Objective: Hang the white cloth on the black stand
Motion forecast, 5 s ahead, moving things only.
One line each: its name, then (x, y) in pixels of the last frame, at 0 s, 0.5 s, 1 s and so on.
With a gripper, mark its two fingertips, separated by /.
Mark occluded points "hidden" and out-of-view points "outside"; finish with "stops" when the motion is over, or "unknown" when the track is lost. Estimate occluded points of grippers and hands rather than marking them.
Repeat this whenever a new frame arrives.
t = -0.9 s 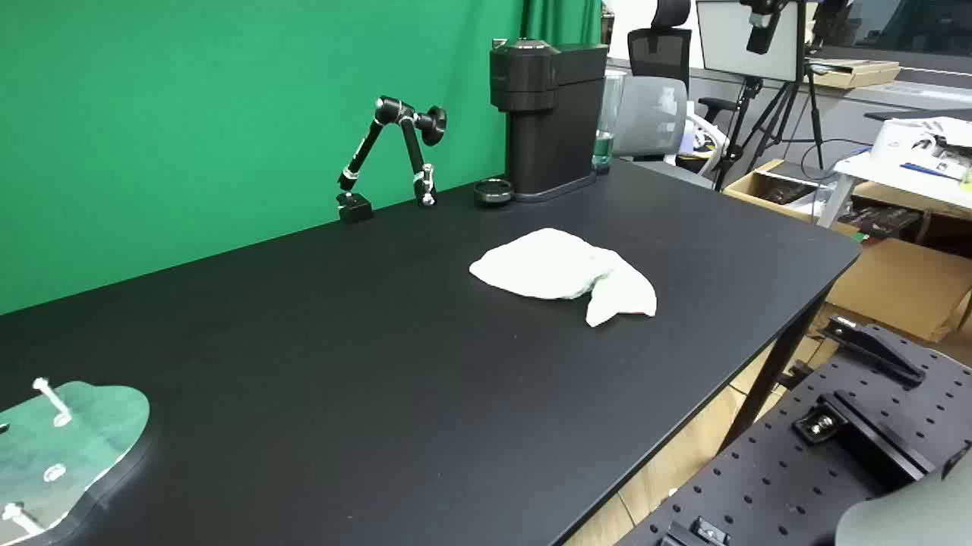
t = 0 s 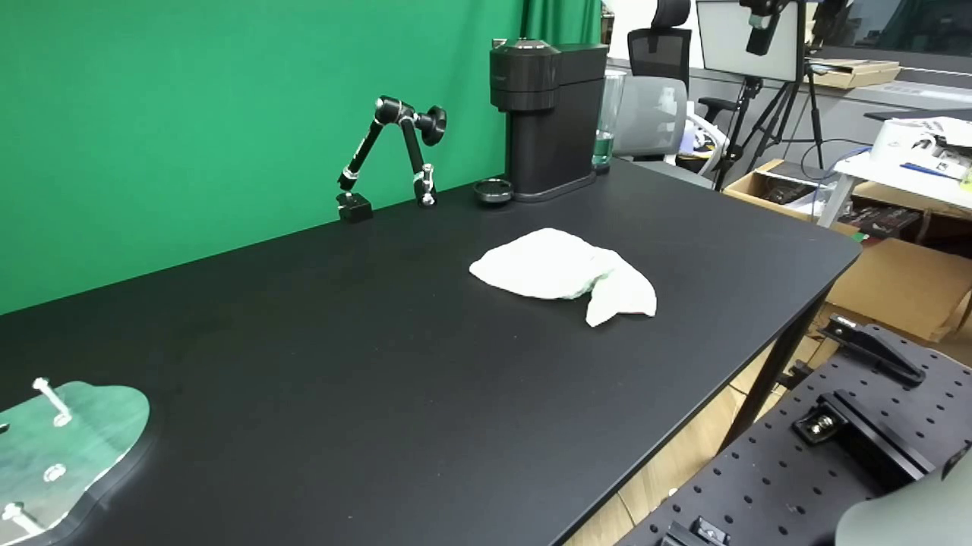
white cloth: (565, 273) (565, 273) (565, 273) (565, 273) (565, 273) (565, 273) (565, 273) (565, 273) (561, 272) (525, 266) (433, 231)
gripper: (819, 30)/(759, 49) (743, 125)/(695, 144) (660, 148)/(620, 171) (644, 174)/(607, 199) (663, 192)/(626, 224) (681, 239)/(638, 274) (669, 266)/(618, 293) (640, 286)/(610, 297) (610, 277)/(609, 277) (511, 238)/(510, 238) (411, 162)/(409, 162)

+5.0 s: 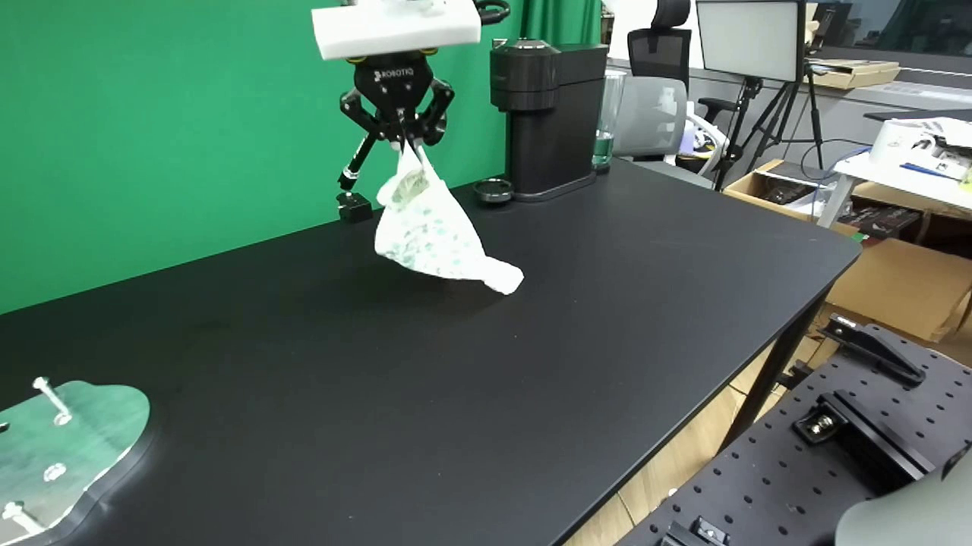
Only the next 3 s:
white cloth: (433, 231) (418, 213) (424, 238) (428, 212) (421, 183) (421, 180) (415, 187)
gripper: (411, 162)/(409, 162) (397, 124)/(396, 124) (422, 150)/(421, 150) (450, 145)/(449, 145) (472, 144)/(471, 144) (486, 159)/(481, 161) (524, 172)/(493, 183)

